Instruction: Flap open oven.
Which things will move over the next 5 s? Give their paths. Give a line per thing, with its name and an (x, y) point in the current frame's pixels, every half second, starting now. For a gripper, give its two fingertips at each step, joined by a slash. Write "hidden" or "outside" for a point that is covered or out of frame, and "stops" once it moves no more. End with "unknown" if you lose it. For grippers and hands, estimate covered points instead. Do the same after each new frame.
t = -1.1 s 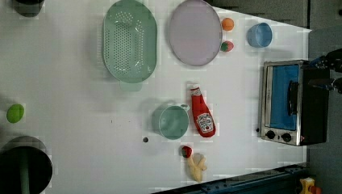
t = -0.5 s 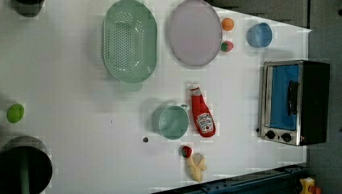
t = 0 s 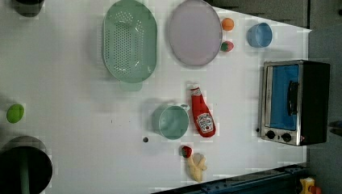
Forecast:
blue oven door with black handle: (284, 98) (284, 98) (284, 98) (284, 98) (284, 98) (284, 98) (282, 97) (272, 97) (259, 96) (254, 96) (254, 96)
robot gripper: (329, 124)/(330, 131) (322, 114)/(326, 118) (315, 104)/(321, 107) (305, 101)/(312, 104) (296, 100)/(303, 103) (291, 101)/(297, 103) (284, 101)/(288, 102) (264, 100)/(268, 101) (243, 99)/(248, 101) (235, 95)/(243, 98) (270, 92)/(277, 96)

